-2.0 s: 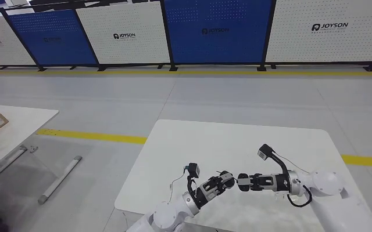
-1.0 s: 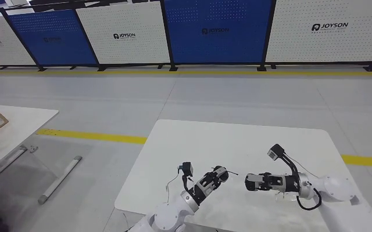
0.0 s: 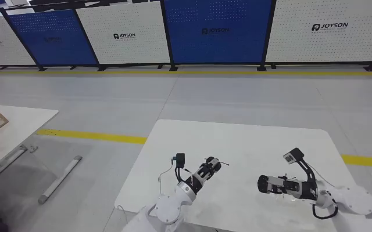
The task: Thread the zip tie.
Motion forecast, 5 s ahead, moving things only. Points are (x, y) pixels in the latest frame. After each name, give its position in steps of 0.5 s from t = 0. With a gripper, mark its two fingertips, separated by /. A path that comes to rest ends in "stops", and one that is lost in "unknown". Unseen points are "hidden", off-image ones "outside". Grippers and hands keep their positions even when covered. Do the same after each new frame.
black zip tie: (217, 161) (212, 165) (206, 169) (203, 168) (198, 157) (195, 149) (196, 150) (197, 151) (196, 148) (195, 144) (196, 154)
robot's left gripper: (218, 158)/(219, 158) (211, 161)/(211, 161) (200, 165)/(200, 165) (205, 165)/(204, 164) (196, 145)/(196, 145) (195, 142)/(194, 142) (198, 145)/(198, 145) (198, 148)/(198, 148) (193, 138)/(193, 138) (195, 140)/(195, 140) (200, 152)/(200, 152)
robot's right gripper: (268, 179)/(257, 184) (290, 185)/(270, 188) stops

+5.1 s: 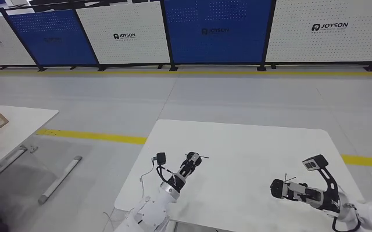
black zip tie: (196, 155) (197, 159) (199, 161) (202, 158) (201, 156) (202, 162) (202, 159) (204, 162) (206, 164) stops
robot's left gripper: (199, 152)/(199, 152) (199, 155)/(199, 155) (201, 158)/(201, 158) (206, 154)/(206, 154) (204, 153)/(204, 153) (206, 159)/(206, 159) (204, 157)/(205, 157) (205, 158)/(205, 158) (209, 161)/(209, 161) stops
robot's right gripper: (290, 185)/(270, 188) (290, 185)/(270, 188) (290, 185)/(270, 188) (290, 185)/(270, 188) (290, 185)/(270, 188) (290, 185)/(270, 188) (290, 185)/(270, 188) (290, 185)/(270, 188) (290, 185)/(270, 188) (293, 186)/(276, 187) (289, 185)/(287, 190)

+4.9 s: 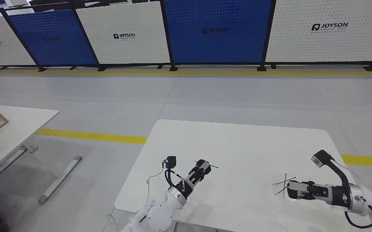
robot's right gripper: (289, 185)/(287, 190) (282, 188)/(291, 190) (277, 193)/(298, 189) (277, 182)/(302, 182) (272, 179)/(299, 183) (270, 178)/(299, 185) (269, 179)/(299, 185) (266, 176)/(295, 182) (275, 180)/(298, 187) (281, 183)/(296, 188) (279, 184)/(290, 187)

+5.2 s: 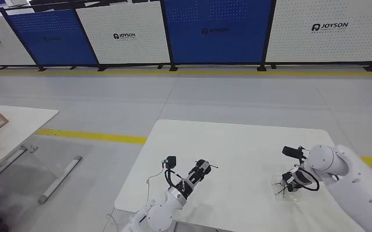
black zip tie: (285, 186) (285, 185) (285, 183) (285, 178) (283, 173) (280, 170) (280, 169) (280, 169) (280, 169) (274, 171) (271, 173)
robot's left gripper: (209, 161)/(209, 161) (209, 161)/(209, 161) (209, 161)/(209, 161) (209, 161)/(209, 161) (209, 161)/(209, 161) (209, 161)/(209, 161) (209, 162)/(209, 162) (211, 170)/(211, 170) (207, 164)/(207, 164) stops
robot's right gripper: (279, 184)/(288, 187) (280, 185)/(286, 186) (282, 184)/(282, 184) (283, 178)/(283, 178) (283, 177)/(283, 177) (279, 169)/(279, 169) (279, 169)/(279, 169) (279, 169)/(279, 169) (279, 169)/(279, 169) (273, 170)/(273, 170) (270, 172)/(270, 172)

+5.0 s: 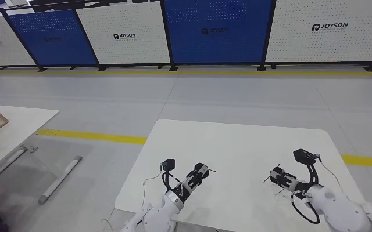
black zip tie: (271, 173) (271, 169) (268, 167) (264, 168) (257, 169) (249, 170) (242, 171) (239, 171) (237, 170) (232, 172) (231, 170)
robot's right gripper: (270, 172)/(270, 172) (270, 166)/(270, 166) (266, 166)/(266, 166) (261, 167)/(261, 167) (258, 166)/(258, 166) (247, 167)/(247, 167) (243, 168)/(243, 168) (238, 167)/(238, 167) (234, 169)/(234, 169) (231, 170)/(231, 170) (229, 168)/(229, 168)

